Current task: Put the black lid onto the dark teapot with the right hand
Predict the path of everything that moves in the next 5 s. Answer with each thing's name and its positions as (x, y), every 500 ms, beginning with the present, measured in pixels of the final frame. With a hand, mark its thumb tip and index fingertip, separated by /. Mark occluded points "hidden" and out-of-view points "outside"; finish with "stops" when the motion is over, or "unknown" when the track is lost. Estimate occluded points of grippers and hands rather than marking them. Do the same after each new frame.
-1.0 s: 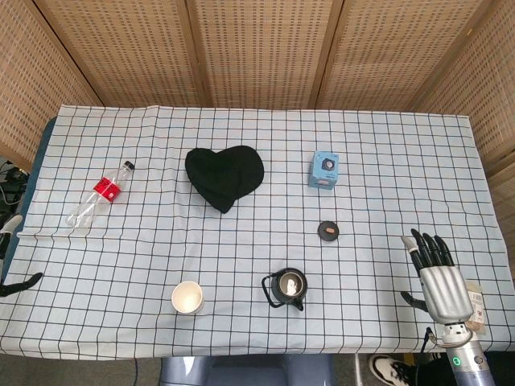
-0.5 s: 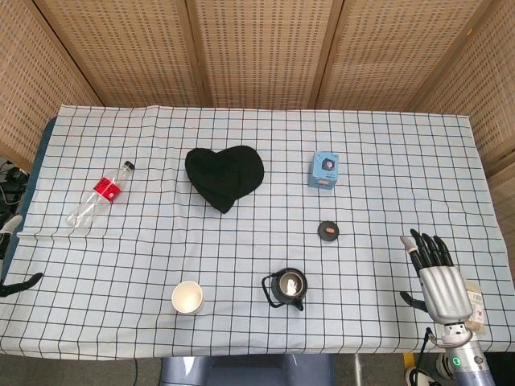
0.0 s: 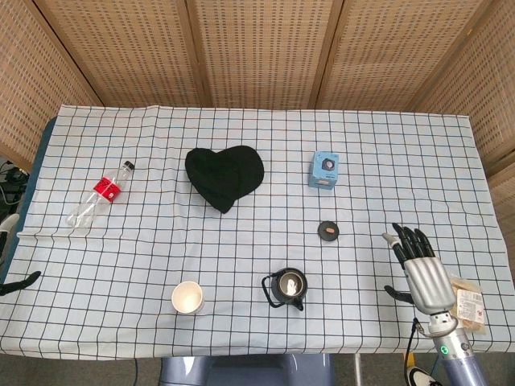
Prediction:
round black lid: (328, 231) (328, 231) (328, 231) (328, 231) (328, 231) (329, 233) (324, 229) (302, 240) (284, 272) (282, 281) (282, 281)
right robot hand: (385, 287)/(383, 235) (346, 263)/(339, 220) (328, 253)/(321, 217) (329, 249)/(324, 215) (329, 247)/(326, 216) (327, 246)/(325, 220) (323, 243)/(319, 216) (301, 255)/(294, 224) (285, 289)/(273, 257) (285, 297)/(272, 267) (285, 297)/(271, 267)

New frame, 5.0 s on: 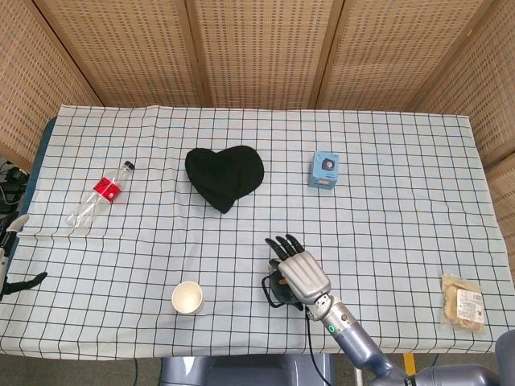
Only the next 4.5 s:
right robot hand: (285, 297)/(271, 267) (286, 296)/(274, 266) (287, 297)/(274, 266) (291, 299)/(277, 268) (292, 300)/(278, 269) (293, 302)/(281, 278) (293, 302)/(281, 282) (302, 291)/(290, 266) (341, 272)/(332, 232) (380, 269)/(377, 217)

